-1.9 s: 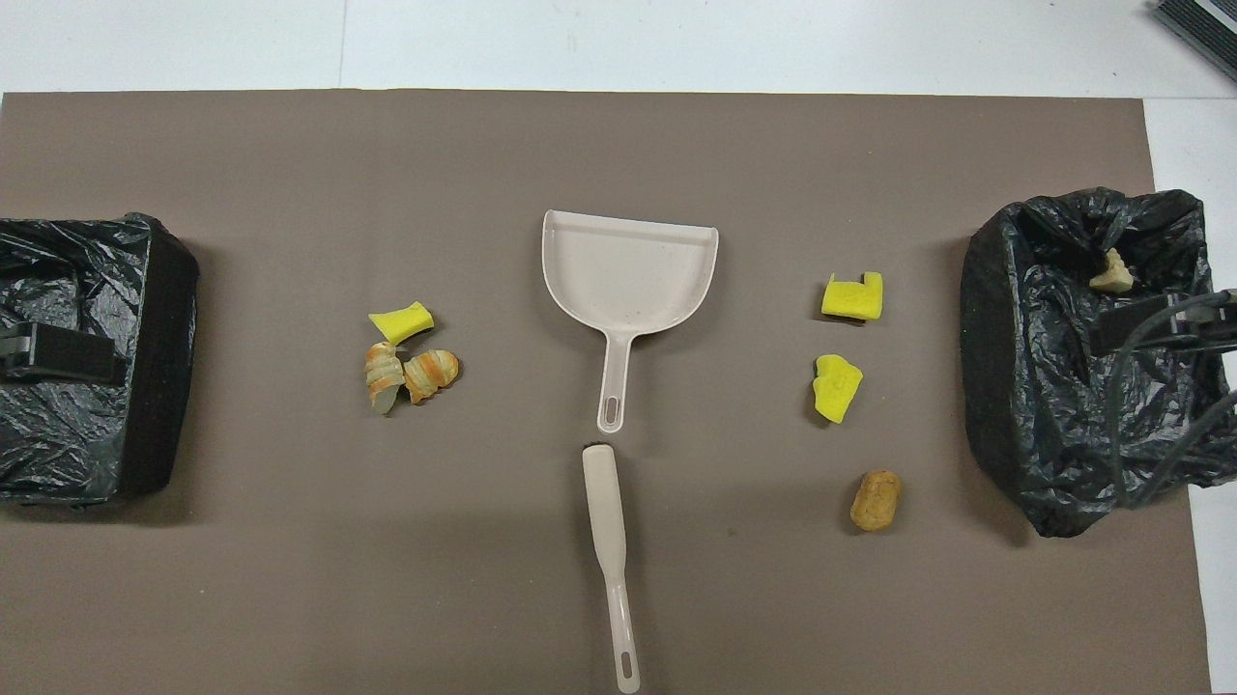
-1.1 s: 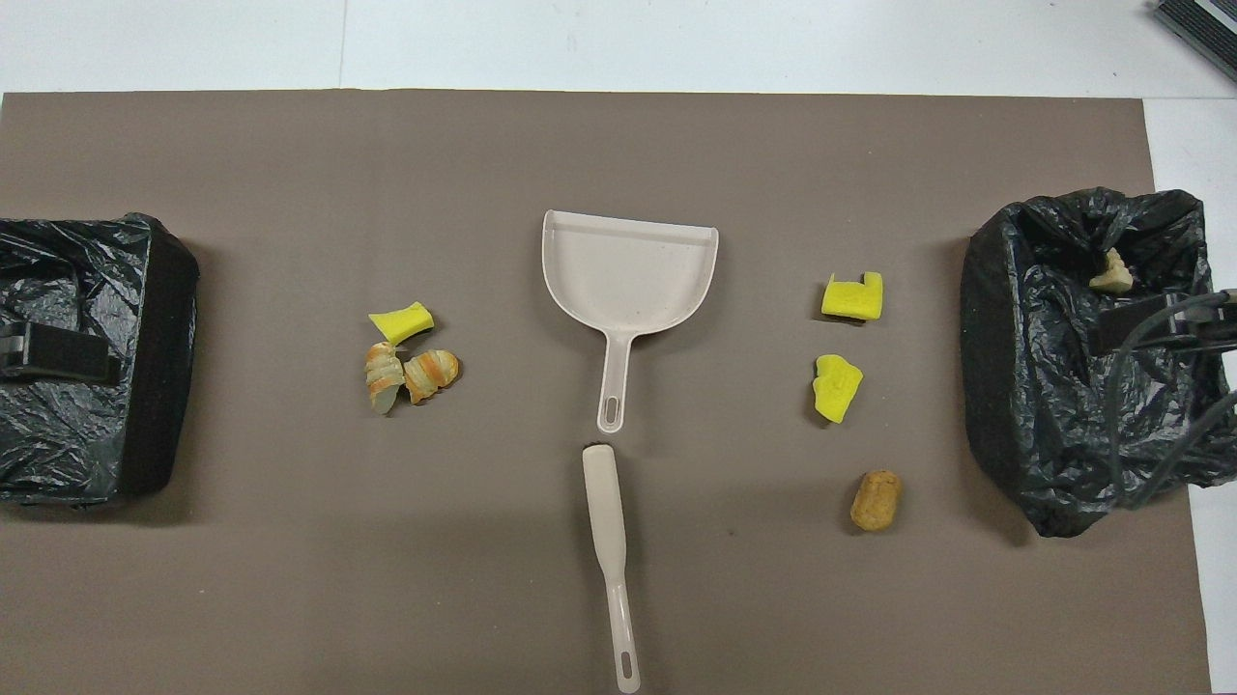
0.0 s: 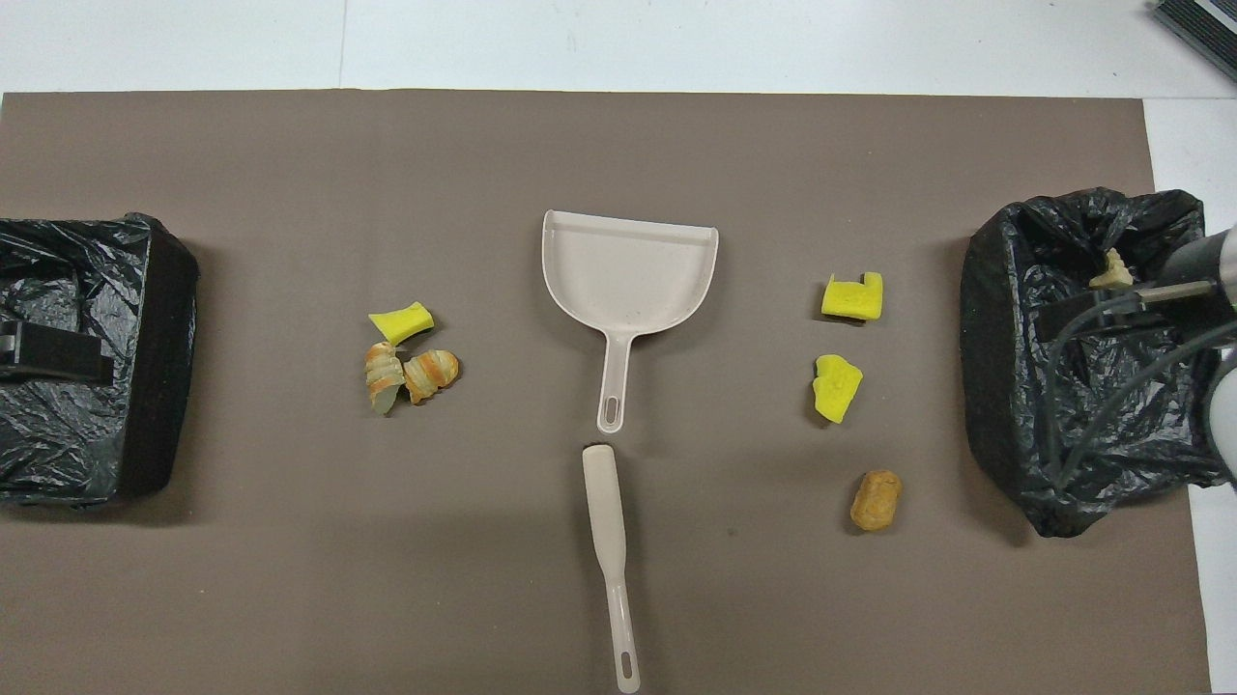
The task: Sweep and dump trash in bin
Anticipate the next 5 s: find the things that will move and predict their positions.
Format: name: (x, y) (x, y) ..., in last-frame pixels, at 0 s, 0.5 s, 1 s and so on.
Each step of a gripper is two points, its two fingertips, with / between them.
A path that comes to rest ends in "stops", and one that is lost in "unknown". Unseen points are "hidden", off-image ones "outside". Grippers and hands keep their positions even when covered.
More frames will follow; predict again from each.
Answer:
beige dustpan: (626, 293) (626, 293) (626, 293) (626, 293) (626, 293) (626, 293) (638, 290) (631, 278) (664, 262) (687, 281) (710, 304)
robot's left gripper: (101, 371)/outside (98, 371)/outside (103, 371)/outside (102, 371)/outside (106, 363)/outside (102, 319)/outside (111, 325)/outside (173, 348)/(64, 354) (339, 418)/(239, 425) (545, 527)/(457, 543) (626, 583)/(548, 598)
robot's right gripper: (1148, 319)/(1047, 329) (1047, 284)/(954, 304) (922, 305)/(836, 318) (783, 321)/(701, 319) (676, 344)/(603, 334) (647, 383)/(584, 376) (648, 385)/(623, 384) (686, 353)/(661, 358) (756, 338)/(735, 354) (787, 341)/(778, 365) (834, 324)/(828, 349)

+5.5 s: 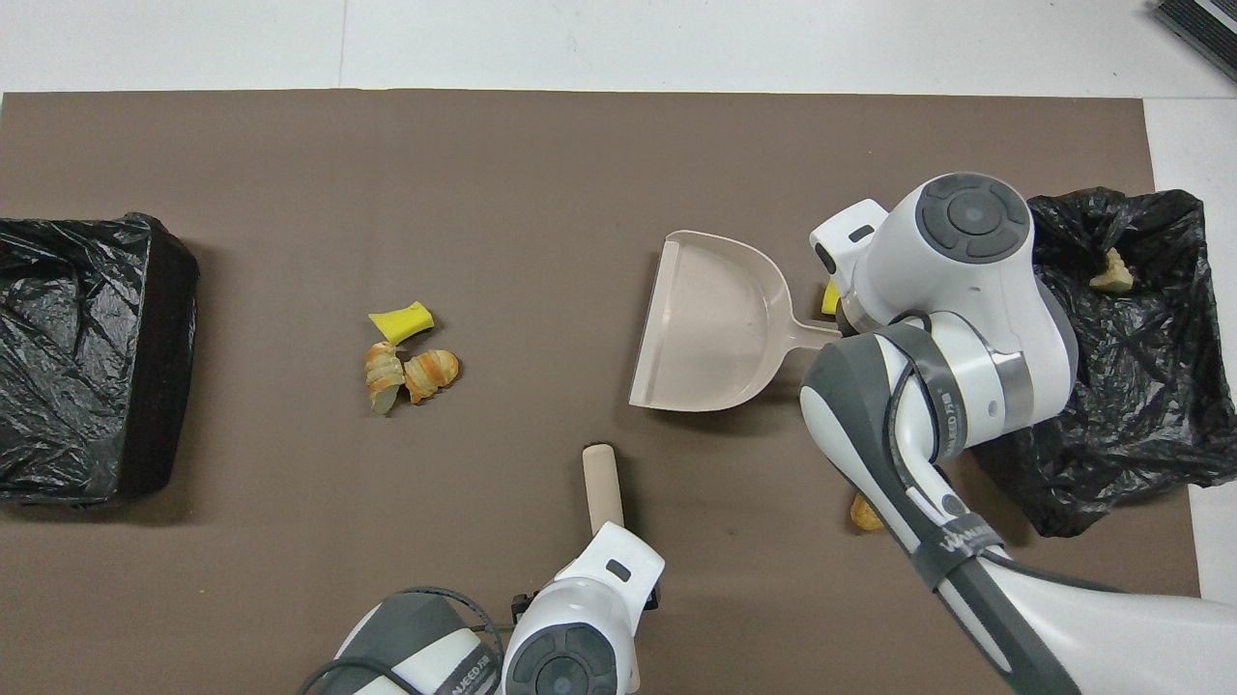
beige dustpan: (731, 324) (736, 339) (733, 349) (733, 349) (733, 349) (732, 350) (726, 355) (703, 370) (678, 377) (649, 377) (633, 373)
beige hand brush: (611, 560) (611, 560) (611, 560) (605, 562) (598, 564) (517, 493) (318, 382) (293, 372) (374, 396) (447, 418) (493, 433)
yellow sponge wedge: (402, 322) (402, 322) (402, 322) (402, 322) (402, 322) (402, 322) (402, 322) (407, 323) (452, 329) (498, 336) (537, 343)
striped croissant piece: (385, 376) (385, 376) (385, 376) (385, 376) (385, 376) (385, 376) (385, 376) (390, 377) (433, 384) (482, 392) (527, 401)
striped croissant piece: (431, 373) (431, 373) (431, 373) (431, 373) (431, 373) (431, 373) (431, 373) (435, 373) (474, 373) (516, 375) (556, 381)
robot's left gripper: (625, 581)/(550, 596) (639, 599)/(564, 610) (642, 601)/(568, 610) (621, 606)/(593, 610) (608, 609)/(588, 611) (481, 505)/(457, 506) (310, 430)/(288, 431) (293, 423)/(273, 424) (362, 441)/(342, 443) (464, 466)/(444, 468) (545, 489)/(526, 491)
robot's right gripper: (845, 331)/(840, 355) (848, 344)/(844, 369) (843, 351)/(840, 375) (844, 351)/(841, 375) (844, 351)/(841, 375) (845, 350)/(842, 375) (836, 352)/(834, 377) (808, 360)/(808, 385) (790, 364)/(790, 390) (747, 373)/(745, 398) (736, 369)/(733, 393)

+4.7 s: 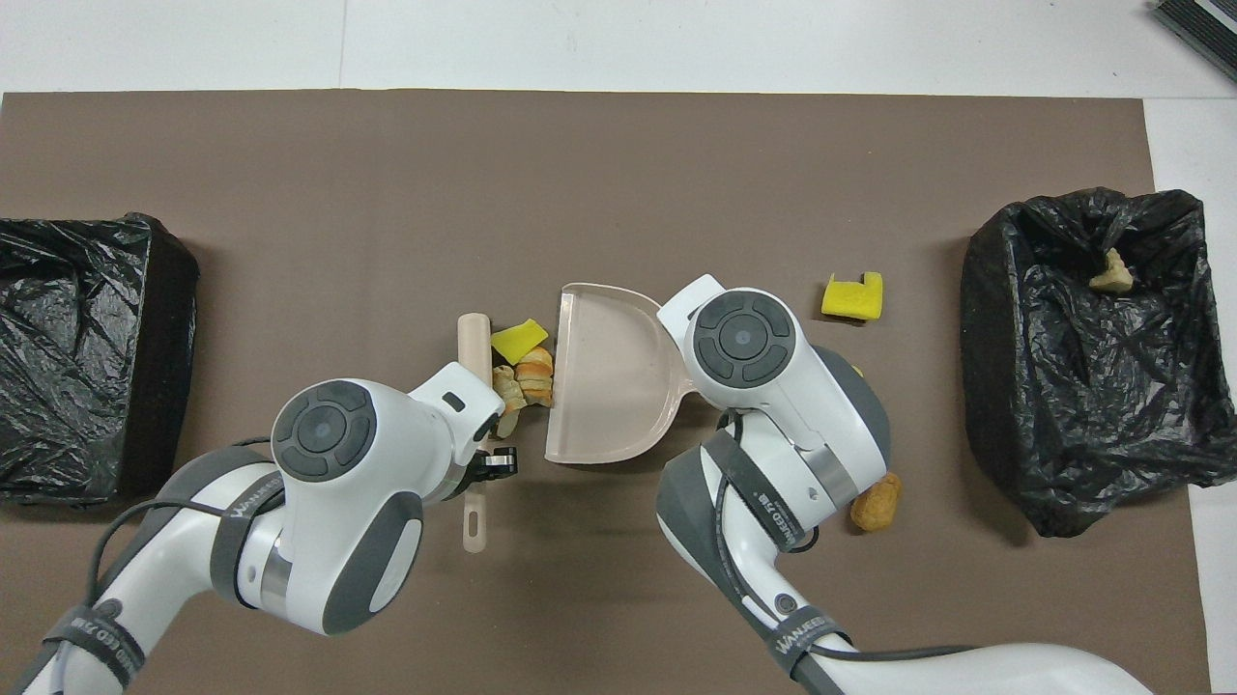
beige dustpan: (634, 375) (632, 373) (649, 355) (751, 316) (920, 289) (1074, 291) (1189, 307) (1222, 344) (1207, 374) (1177, 372) (1065, 347)
beige hand brush: (474, 427) (509, 438) (547, 430) (529, 471) (539, 548) (557, 547) (562, 549) stops
yellow sponge wedge: (518, 340) (551, 345) (647, 331) (747, 291) (912, 264) (1079, 271) (1205, 293) (1177, 322) (1094, 332) hidden hidden
striped croissant piece: (506, 396) (543, 405) (606, 392) (699, 359) (861, 334) (1013, 333) (1132, 345) (1128, 370) (1058, 381) stops
striped croissant piece: (535, 376) (572, 384) (655, 386) (755, 350) (920, 325) (1076, 332) (1198, 350) (1185, 374) (1111, 386) hidden hidden
robot's left gripper: (489, 471)/(470, 473) (572, 490)/(553, 493) (547, 456)/(526, 460) (523, 581)/(500, 584) (561, 591)/(540, 594) (577, 591)/(557, 595) (579, 591)/(559, 594) (589, 545)/(527, 558) (458, 420)/(377, 443) (304, 366)/(217, 380) (229, 338)/(127, 344)
robot's right gripper: (738, 370)/(735, 394) (736, 367)/(734, 391) (786, 337)/(782, 363) (875, 303)/(872, 329) (1067, 285)/(1066, 312) (1219, 316)/(1211, 341) outside outside outside outside (1209, 337)/(1202, 367)

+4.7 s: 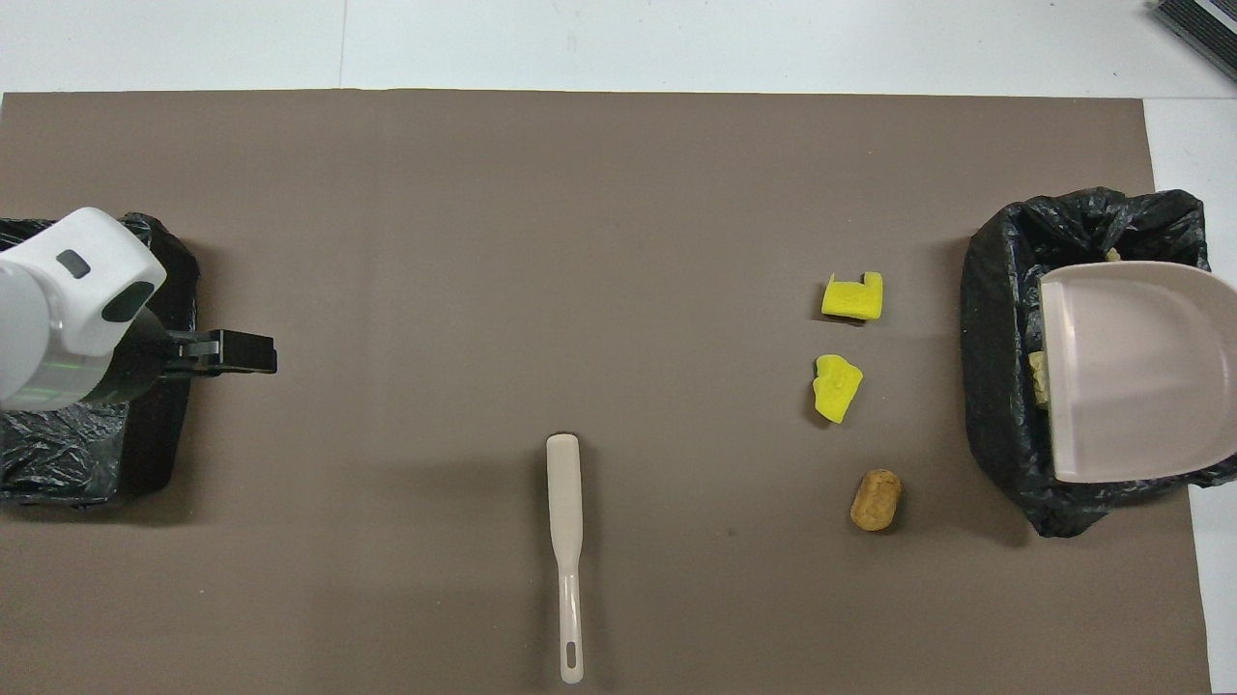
beige dustpan: (1164, 371) (990, 329) (816, 287) (694, 273) (628, 275) (603, 270) stops
robot's left gripper: (268, 360)/(175, 368) (189, 332)/(82, 338) (162, 328)/(51, 336) (155, 334)/(42, 342) (145, 345)/(30, 352) (143, 342)/(27, 350) (138, 341)/(23, 350) (138, 343)/(23, 352) (137, 347)/(22, 356) (131, 332)/(16, 343) (152, 277)/(41, 286)
robot's right gripper: outside (1079, 348)/(1066, 374) (847, 357)/(824, 369) (690, 368)/(665, 369) (613, 359)/(586, 358) (641, 376)/(568, 380) (599, 492)/(525, 499) (598, 596)/(530, 599) (596, 602)/(555, 601) (583, 601)/(563, 599) (654, 602)/(632, 597)

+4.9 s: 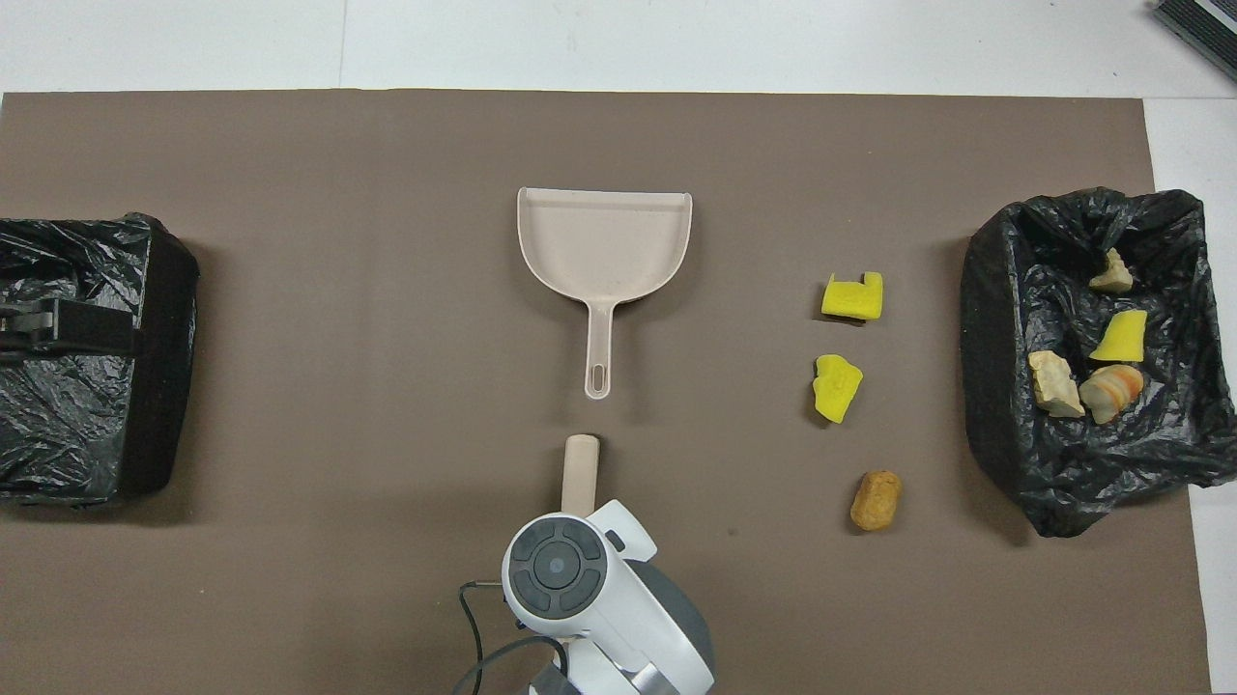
beige dustpan: (603, 270) (603, 270) (603, 270) (603, 270) (603, 269) (597, 252) (565, 241) (576, 328) (589, 381) stops
beige hand brush: (572, 552) hidden hidden (884, 569) (859, 444) (877, 349) (904, 338) (878, 370) (801, 393) (712, 397) (710, 392)
L-shaped yellow sponge piece: (852, 297) (852, 297) (852, 297) (852, 297) (852, 297) (852, 297) (850, 299) (831, 308) (758, 325) (665, 338) (618, 341)
yellow sponge chunk: (835, 388) hidden hidden (832, 382) (820, 363) (812, 347) (812, 347) (801, 353) (748, 375) (662, 393) (607, 395)
brown nugget: (876, 500) hidden hidden (881, 486) (826, 410) (816, 399) (816, 396) (815, 396) hidden hidden hidden
robot's left gripper: (141, 278)/(28, 288) (381, 273)/(284, 278) (598, 319)/(516, 325) (622, 330)/(549, 329) (632, 351)/(571, 346) (607, 338)/(583, 336) (512, 318)/(489, 303) (483, 373)/(473, 349) (495, 429)/(488, 405) stops
robot's right gripper: (639, 605)/(617, 601) (788, 560)/(766, 550) (879, 613)/(857, 601) (879, 618)/(859, 605) (843, 498)/(823, 488) (871, 396)/(850, 389) (926, 377)/(904, 377) (895, 411)/(875, 413) (840, 426)/(821, 429) (713, 444)/(694, 445) (699, 435)/(679, 436)

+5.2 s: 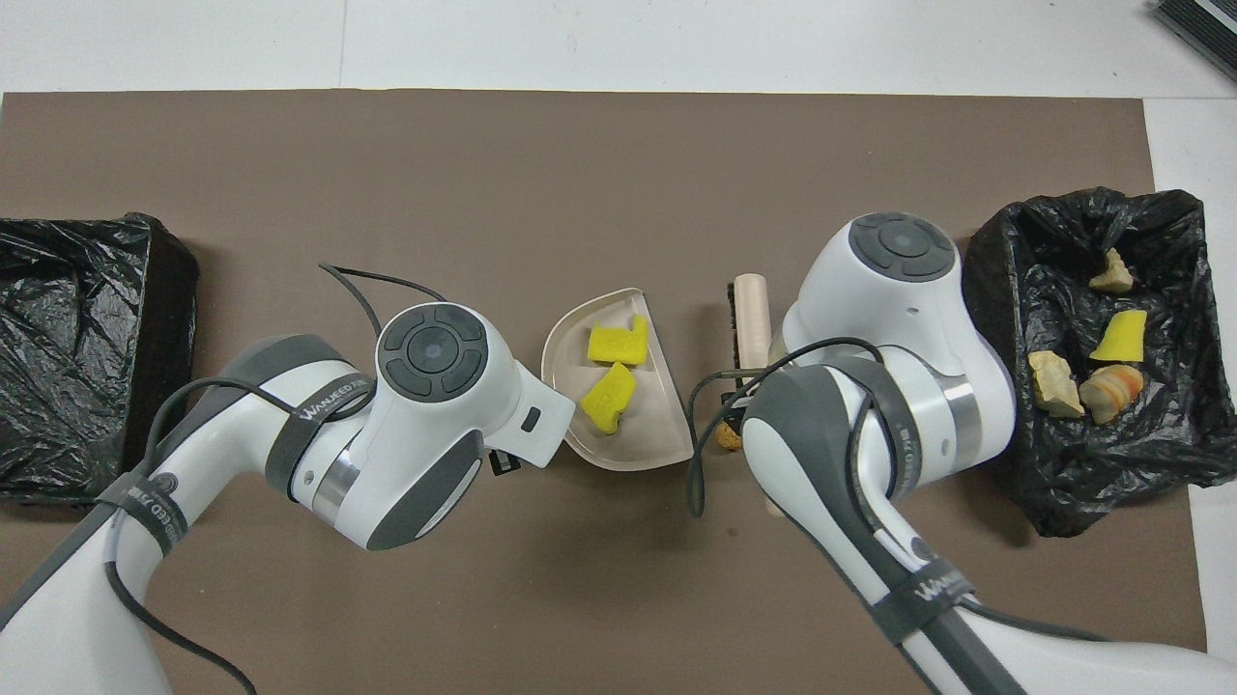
beige dustpan: (595, 386) (591, 421) (588, 425) (583, 426) (581, 404) (569, 314) (528, 232) (453, 195) (215, 154) (27, 243) (6, 319)
beige hand brush: (760, 390) (807, 456) (777, 477) (684, 491) (667, 483) (718, 493) (695, 511) (663, 528) (605, 560) stops
L-shaped yellow sponge piece: (618, 342) (622, 373) (620, 379) (615, 379) (605, 353) (562, 261) (502, 184) (418, 155) (224, 112) hidden hidden
yellow sponge chunk: (607, 396) (601, 429) (598, 434) (592, 435) (574, 411) (562, 331) (527, 253) (457, 216) (223, 175) (23, 236) hidden
brown nugget: (740, 425) (742, 423) (726, 426) (655, 436) (634, 412) (628, 301) (586, 210) (509, 168) (273, 126) (56, 239) (10, 320)
robot's left gripper: (503, 431)/(495, 408) (489, 441)/(487, 416) (484, 450)/(482, 425) (486, 452)/(482, 427) (489, 443)/(479, 421) (502, 400)/(485, 382) (464, 317)/(440, 305) (314, 264)/(285, 259) (130, 274)/(99, 270) outside outside
robot's right gripper: (766, 437)/(745, 438) (824, 504)/(803, 504) (732, 536)/(712, 536) (669, 545)/(650, 546) (699, 535)/(679, 536) (741, 551)/(719, 552) (696, 576)/(674, 578) (631, 602)/(611, 603) (635, 593)/(571, 596) (683, 509)/(597, 513) (834, 395)/(744, 403)

